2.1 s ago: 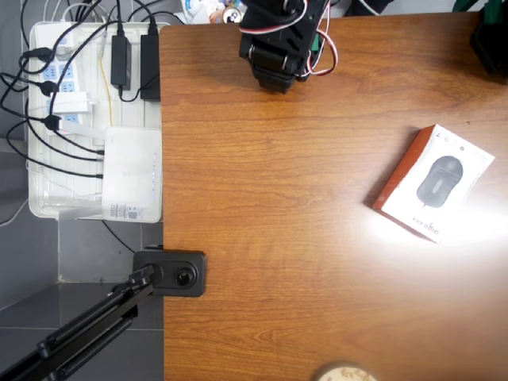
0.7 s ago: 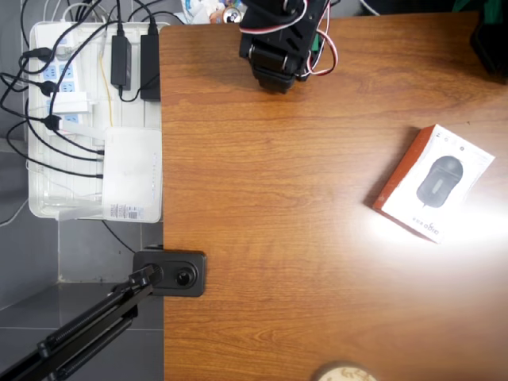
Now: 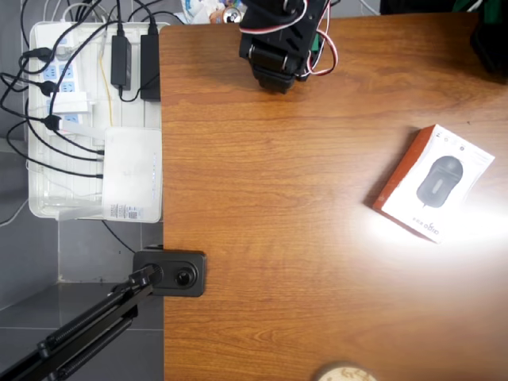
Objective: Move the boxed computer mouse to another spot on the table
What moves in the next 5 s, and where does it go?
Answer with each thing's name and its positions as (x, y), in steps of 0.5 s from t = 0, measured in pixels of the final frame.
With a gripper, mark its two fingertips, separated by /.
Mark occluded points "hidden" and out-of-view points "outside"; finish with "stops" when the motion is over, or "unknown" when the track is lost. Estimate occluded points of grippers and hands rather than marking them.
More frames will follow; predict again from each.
boxed computer mouse: (434, 183) (434, 183) (434, 183) (434, 183) (434, 183) (434, 183) (434, 183) (434, 183) (435, 187) (437, 193) (439, 194)
black robot gripper: outside outside outside outside outside (473, 189)/(453, 177) (481, 173)/(430, 146) (475, 185)/(397, 139) (473, 195)/(403, 154) (477, 193)/(414, 156) (481, 183)/(419, 147)

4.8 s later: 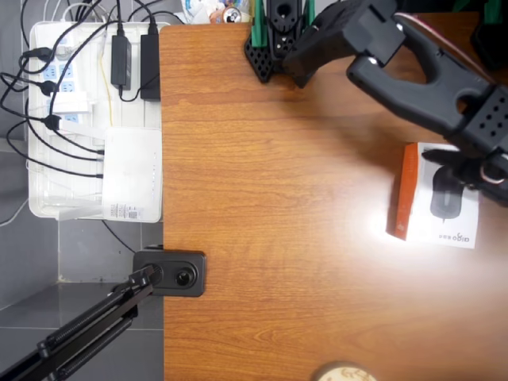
boxed computer mouse: (439, 194) (439, 194) (438, 194) (432, 205) (427, 230) (426, 236) (426, 236) (429, 222) (438, 215) stops
black robot gripper: (481, 189)/(422, 155) (480, 174)/(413, 135) (473, 167)/(404, 134) (454, 171)/(388, 141) (458, 177)/(431, 162) (470, 186)/(425, 158) (454, 197)/(382, 138) (426, 231)/(358, 156) (444, 226)/(372, 154) (473, 204)/(395, 147) (478, 212)/(406, 161)

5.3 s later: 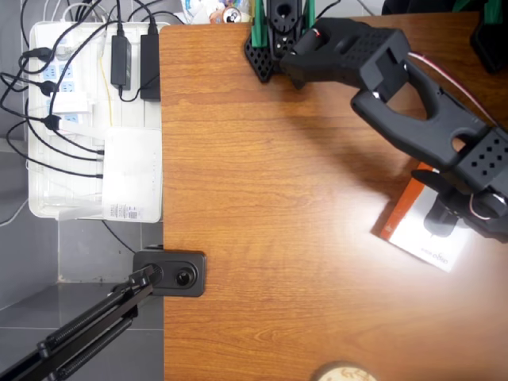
boxed computer mouse: (441, 214) (441, 214) (433, 208) (394, 202) (305, 186) (242, 179) (235, 194) (237, 203) stops
black robot gripper: (478, 221)/(411, 173) (477, 216)/(414, 172) (468, 209)/(415, 170) (437, 211)/(387, 160) (338, 215)/(319, 149) (259, 216)/(267, 149) (246, 231)/(257, 158) (234, 259)/(244, 192) (212, 290)/(221, 241) (200, 277)/(202, 240) (202, 229)/(193, 194)

